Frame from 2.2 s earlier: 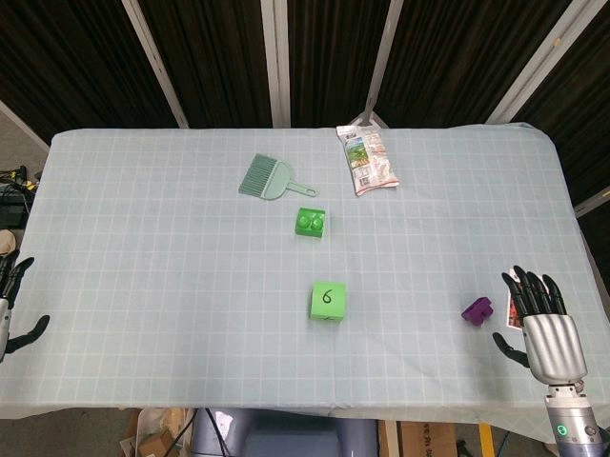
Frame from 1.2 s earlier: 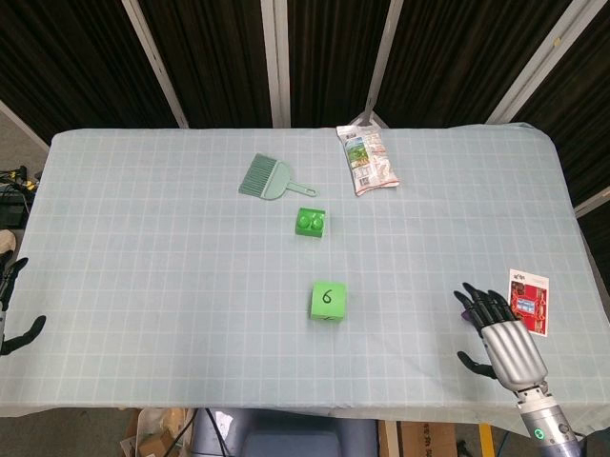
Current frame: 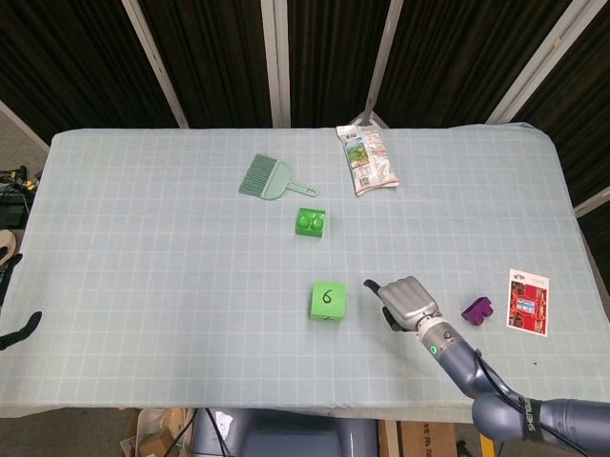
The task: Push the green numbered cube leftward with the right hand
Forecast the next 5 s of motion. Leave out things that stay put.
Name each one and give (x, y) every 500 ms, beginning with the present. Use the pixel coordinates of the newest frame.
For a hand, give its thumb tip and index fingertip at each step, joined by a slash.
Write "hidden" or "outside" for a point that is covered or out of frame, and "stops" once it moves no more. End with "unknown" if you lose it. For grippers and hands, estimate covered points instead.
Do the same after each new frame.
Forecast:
green numbered cube: (328, 301) (328, 301) (328, 301) (322, 299) (317, 298) (308, 301) (297, 304) (288, 309) (281, 316) (276, 328) (273, 339)
right robot hand: (385, 309)/(365, 283) (368, 325)/(348, 302) (366, 317)/(348, 292) (358, 314)/(340, 290) (350, 308)/(333, 284) (334, 308)/(315, 283) (315, 307)/(297, 282) (304, 312)/(286, 288) (294, 319)/(276, 295) (285, 328)/(267, 308) (279, 337)/(259, 320)

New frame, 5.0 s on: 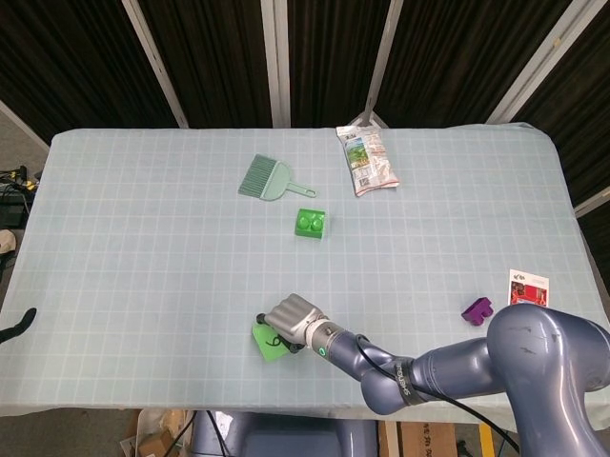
green numbered cube: (273, 339) (261, 343) (258, 326) (258, 326) (258, 326) (258, 326) (258, 326) (258, 325) (257, 324) (253, 321) (249, 319)
right robot hand: (279, 337)/(259, 320) (264, 351)/(242, 337) (250, 348)/(225, 335) (258, 345)/(234, 333) (276, 339)/(253, 329) (296, 330)/(274, 320) (310, 327)/(289, 317) (309, 330)/(289, 321) (299, 324)/(279, 315) (291, 321)/(271, 312) (284, 315)/(265, 306)

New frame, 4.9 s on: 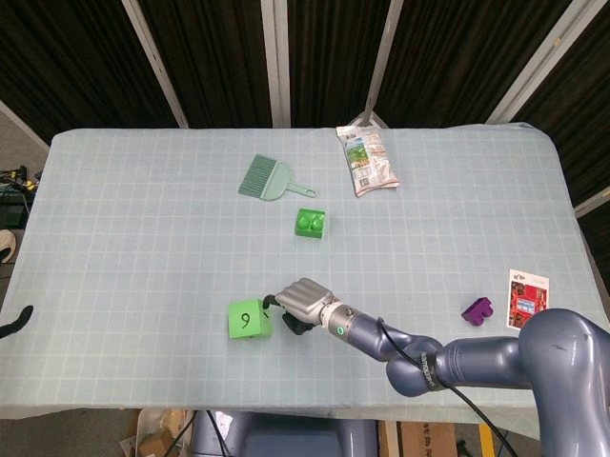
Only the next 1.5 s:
right robot hand: (284, 316)/(265, 307) (286, 309)/(266, 297) (326, 266)/(303, 222) (440, 261)/(441, 204)

